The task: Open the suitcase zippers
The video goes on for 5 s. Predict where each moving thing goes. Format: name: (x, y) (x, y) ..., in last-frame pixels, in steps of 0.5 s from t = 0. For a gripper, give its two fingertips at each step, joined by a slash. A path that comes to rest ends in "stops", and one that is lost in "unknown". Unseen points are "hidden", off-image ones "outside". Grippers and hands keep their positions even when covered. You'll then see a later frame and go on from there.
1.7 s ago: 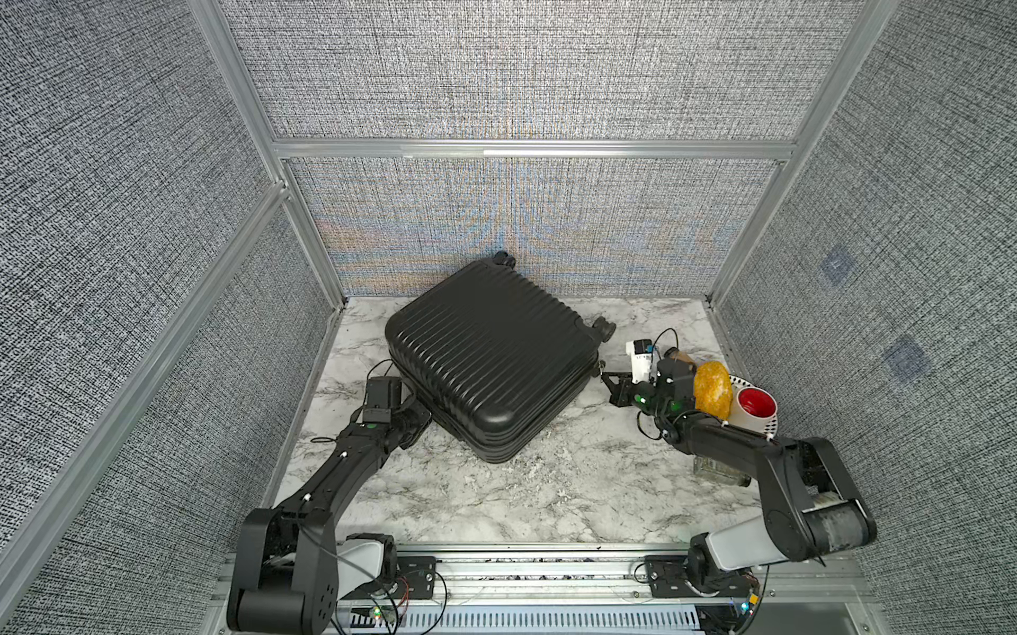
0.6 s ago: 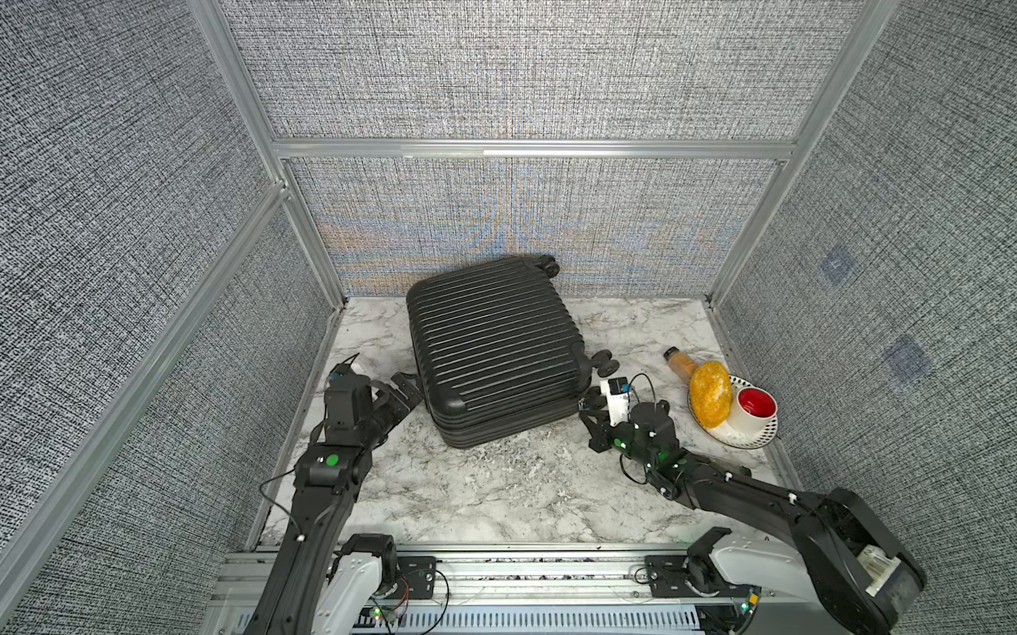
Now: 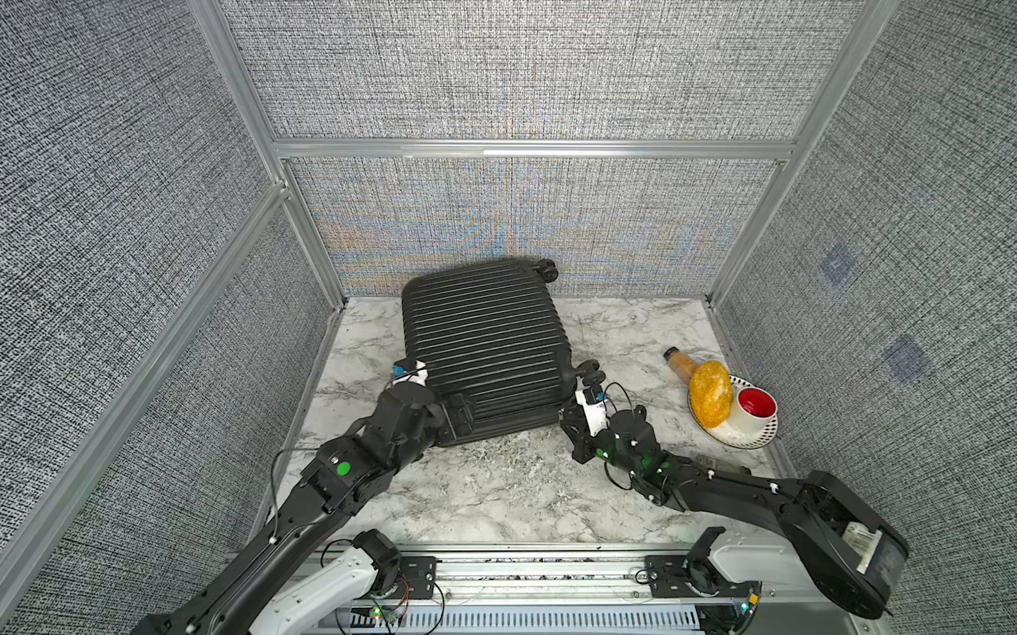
black hard-shell suitcase: (491, 351) (491, 351) (493, 351) (499, 350) (501, 346) (502, 344) (502, 344) (504, 340) (519, 333) (528, 331) (529, 332)
left gripper: (472, 429)/(461, 398) (489, 406)/(477, 381) (494, 396)/(483, 374) (487, 393)/(479, 373) (488, 391)/(480, 372) (479, 402)/(470, 380) (477, 437)/(473, 412) (472, 433)/(467, 408) (471, 405)/(464, 381) (501, 396)/(502, 379) (544, 397)/(556, 389)
right gripper: (561, 416)/(566, 411) (563, 415)/(568, 410) (573, 416)/(577, 412) (585, 413)/(590, 408) (589, 402)/(593, 398) (590, 395)/(594, 390) (591, 394)/(594, 389) (584, 405)/(589, 400) (586, 413)/(591, 408) (592, 413)/(597, 408) (596, 413)/(601, 408)

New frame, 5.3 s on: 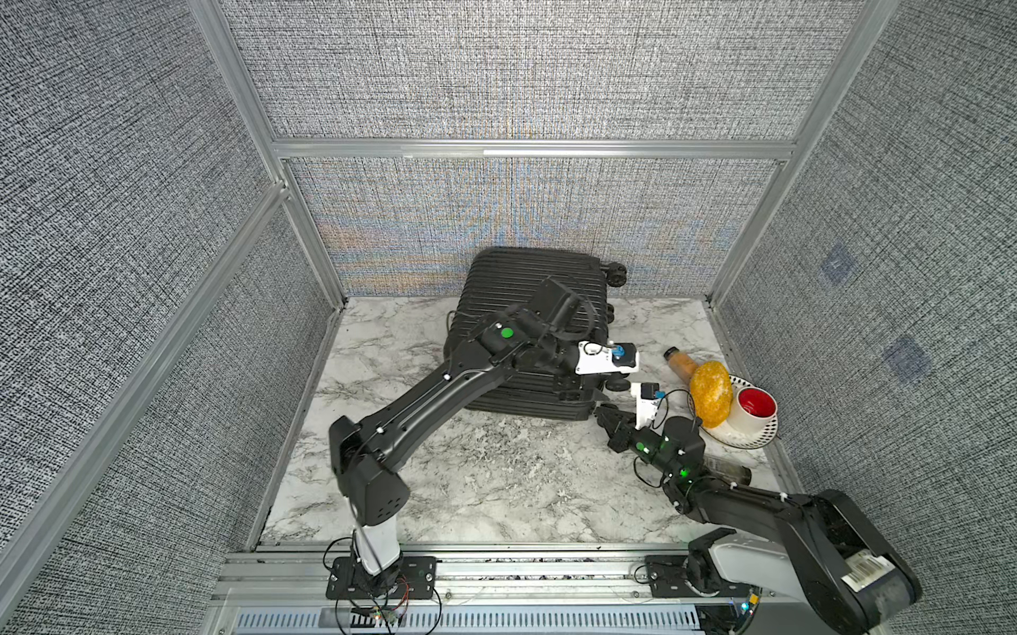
left gripper: (569, 398)/(582, 394) (601, 395)/(612, 389) (603, 394)/(614, 389) (602, 396)/(614, 391) (598, 397)/(609, 393) (591, 400)/(602, 395) (561, 406)/(575, 402) (585, 398)/(596, 392) (582, 402)/(593, 397) stops

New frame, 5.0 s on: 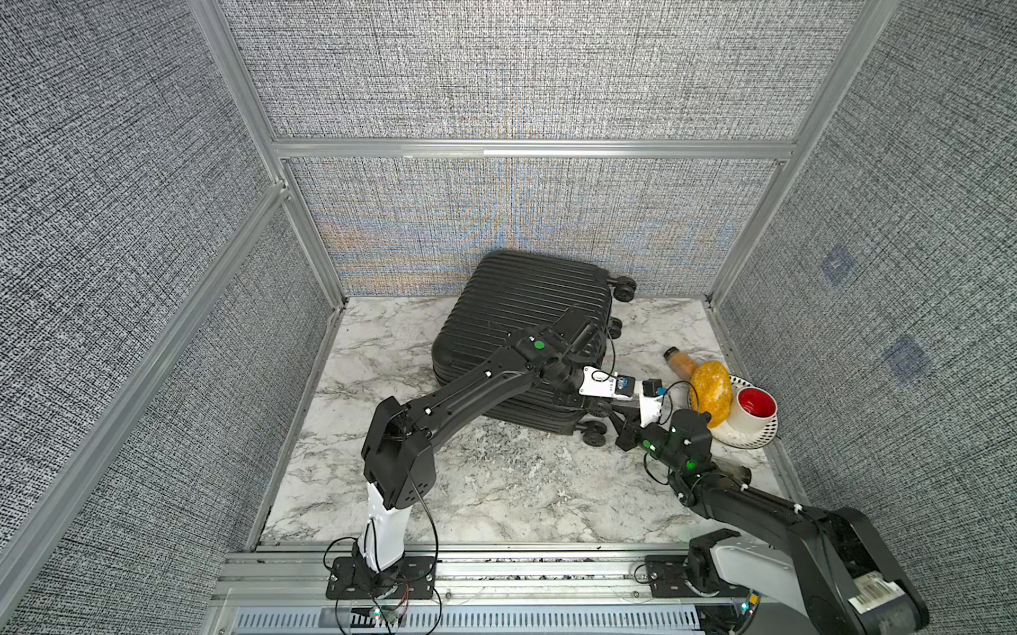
left gripper: (578, 405)/(590, 400) (575, 407)/(586, 403) (570, 410)/(581, 406) (569, 411)/(580, 406) (569, 411)/(580, 406) (569, 411)/(580, 406) (569, 411)/(580, 406) (567, 411)/(579, 406) (570, 414)/(581, 410) (566, 417)/(578, 412) (550, 436)/(564, 429)

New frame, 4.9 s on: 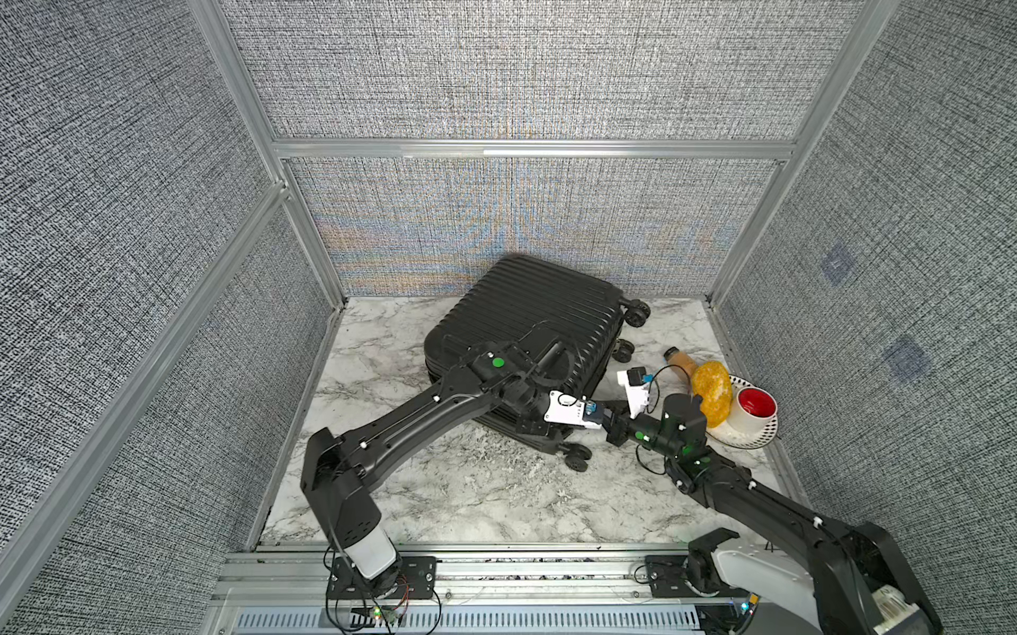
left gripper: (550, 433)/(564, 429) (548, 452)/(564, 435) (594, 422)/(612, 403) (593, 441)/(609, 427) (583, 449)/(599, 438) (556, 462)/(574, 451) (527, 390)/(548, 362) (479, 342)/(478, 319) (462, 340)/(453, 318) (472, 392)/(465, 366) (446, 355)/(438, 330)
right gripper: (599, 422)/(604, 414) (574, 432)/(580, 427) (583, 432)/(590, 427) (594, 441)/(599, 435) (600, 440)/(606, 435) (610, 418)/(618, 409) (613, 406)/(611, 385) (601, 395)/(604, 379) (592, 372)/(598, 358) (582, 320)/(587, 298) (603, 353)/(611, 327)

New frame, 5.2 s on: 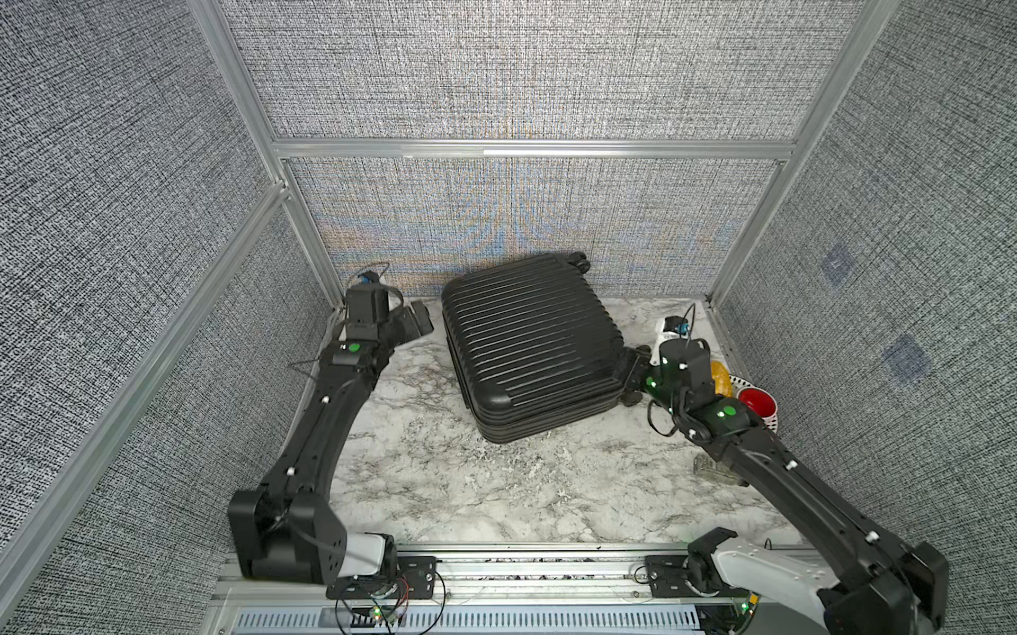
left gripper: (432, 329)/(423, 303) (466, 260)/(459, 252) (472, 278)/(459, 267) (467, 321)/(458, 300) (469, 376)/(458, 351) (444, 376)/(435, 361) (449, 378)/(441, 359) (456, 380)/(448, 357) (461, 372)/(451, 352) (456, 374)/(448, 355) (455, 383)/(449, 364)
right gripper: (615, 378)/(625, 351) (604, 405)/(612, 391) (599, 392)/(604, 373) (620, 352)/(628, 337) (604, 325)/(615, 311) (628, 340)/(633, 333) (620, 356)/(626, 349) (610, 372)/(617, 364) (618, 373)/(624, 367) (627, 368)/(632, 363) (624, 358)/(629, 349)

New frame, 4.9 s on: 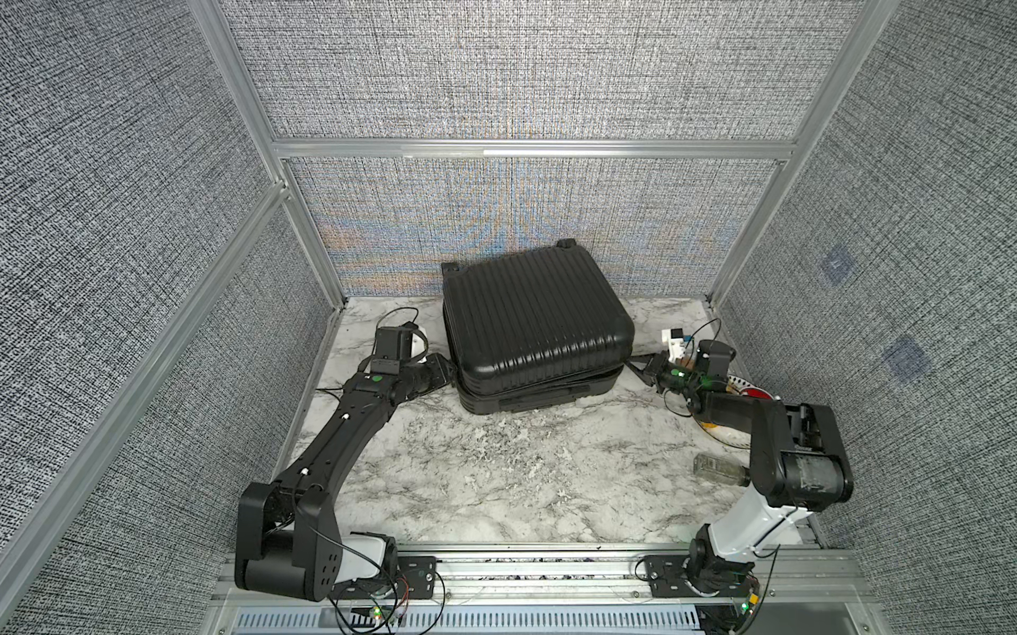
black hard-shell suitcase: (536, 327) (531, 325) (532, 322) (528, 312) (525, 305) (527, 302) stops
left gripper: (456, 376)/(448, 359) (450, 408)/(454, 386) (474, 354)/(467, 327) (469, 306)/(461, 281) (464, 278)/(453, 253) (474, 260)/(464, 232) (476, 249)/(470, 218) (457, 322)/(454, 295) (439, 395)/(438, 371) (431, 424)/(430, 402) (431, 416)/(430, 392)
right gripper: (626, 365)/(631, 356) (615, 330)/(621, 322) (612, 294)/(621, 286) (616, 320)/(621, 311) (609, 345)/(613, 329) (613, 368)/(615, 350) (615, 373)/(617, 355) (625, 394)/(628, 372) (636, 415)/(640, 389) stops

